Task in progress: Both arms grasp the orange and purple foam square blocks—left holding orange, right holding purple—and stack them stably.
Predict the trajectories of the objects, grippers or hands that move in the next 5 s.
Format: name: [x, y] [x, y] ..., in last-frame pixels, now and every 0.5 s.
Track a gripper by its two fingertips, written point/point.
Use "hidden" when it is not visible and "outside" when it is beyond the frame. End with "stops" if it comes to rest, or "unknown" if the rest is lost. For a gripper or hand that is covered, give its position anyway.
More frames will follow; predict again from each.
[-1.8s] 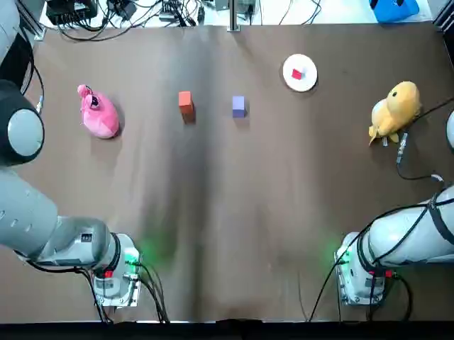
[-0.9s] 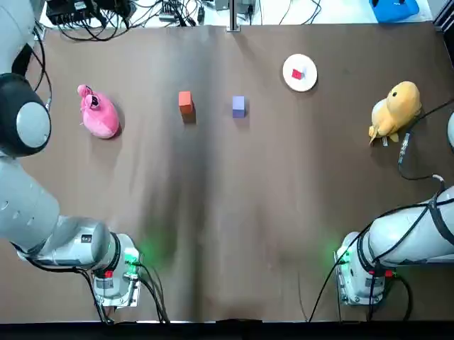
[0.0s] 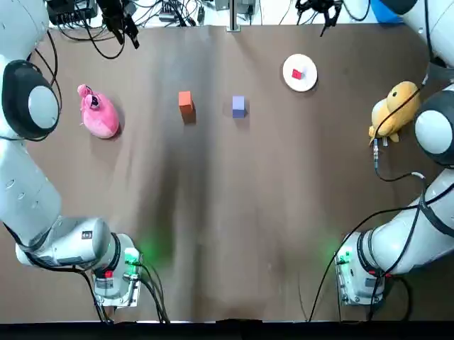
purple foam block: [238, 106] [238, 106] [238, 106] [238, 106] [238, 106] [238, 106] [238, 106] [239, 104] [240, 98] [239, 89] [235, 85]
left gripper: [137, 47]/[121, 43] [140, 42]/[132, 40] [151, 42]/[148, 53] [160, 49]/[157, 63] [169, 56]/[165, 73] [176, 65]/[172, 84] [182, 78]/[178, 97] [186, 82]/[182, 103] [189, 83]/[186, 104] [189, 85]/[187, 107] [189, 88]/[187, 109]
right gripper: [297, 25]/[321, 36] [267, 49]/[285, 65] [248, 79]/[254, 98] [246, 84]/[249, 104] [243, 90]/[244, 110] [241, 95]/[241, 115] [242, 99]/[242, 116] [241, 98]/[242, 111] [243, 91]/[243, 104] [242, 83]/[244, 95] [238, 79]/[240, 91]

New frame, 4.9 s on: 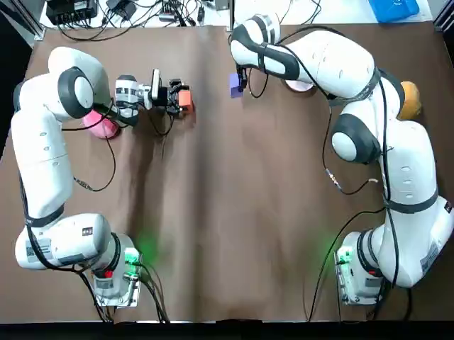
orange foam block: [186, 101] [187, 101] [188, 100] [192, 99] [209, 101] [225, 105] [230, 108] stops
purple foam block: [236, 85] [235, 85] [235, 86] [235, 86] [234, 86] [233, 87] [231, 89] [228, 90] [230, 93] [232, 91] [231, 96]
left gripper: [189, 88]/[187, 109] [188, 90]/[187, 109] [188, 93]/[187, 109] [192, 93]/[191, 108] [210, 95]/[208, 110] [225, 99]/[224, 114] [230, 101]/[228, 116] stops
right gripper: [238, 79]/[240, 91] [238, 80]/[240, 92] [238, 80]/[240, 92] [238, 80]/[240, 92] [237, 80]/[239, 92] [235, 81]/[239, 93] [232, 83]/[238, 93] [229, 85]/[234, 96] [233, 87]/[235, 100] [236, 85]/[237, 98] [235, 90]/[235, 103]

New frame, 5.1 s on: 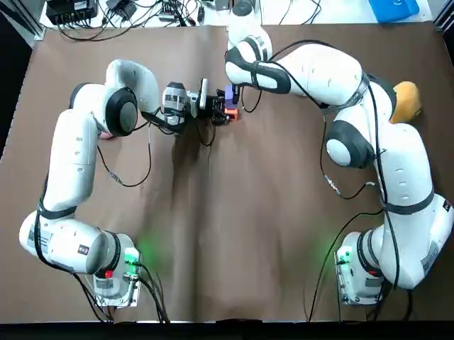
left gripper: [231, 102]/[230, 117] [231, 102]/[230, 117] [231, 102]/[230, 117] [231, 102]/[230, 117] [231, 102]/[230, 117] [231, 102]/[230, 117] [231, 101]/[230, 117] [230, 97]/[229, 119] [228, 94]/[228, 118] [227, 92]/[227, 116] [221, 87]/[220, 108]

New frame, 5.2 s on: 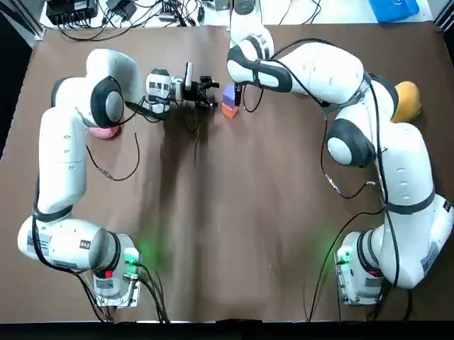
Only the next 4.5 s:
left gripper: [219, 85]/[217, 105] [215, 80]/[213, 97] [206, 72]/[204, 84] [192, 67]/[184, 76] [178, 62]/[165, 67] [160, 51]/[141, 51] [138, 32]/[117, 28] [131, 23]/[111, 20] [121, 23]/[99, 19] [114, 25]/[92, 21]
right gripper: [238, 86]/[237, 106] [248, 67]/[247, 86] [262, 33]/[260, 49] outside outside outside outside outside outside outside

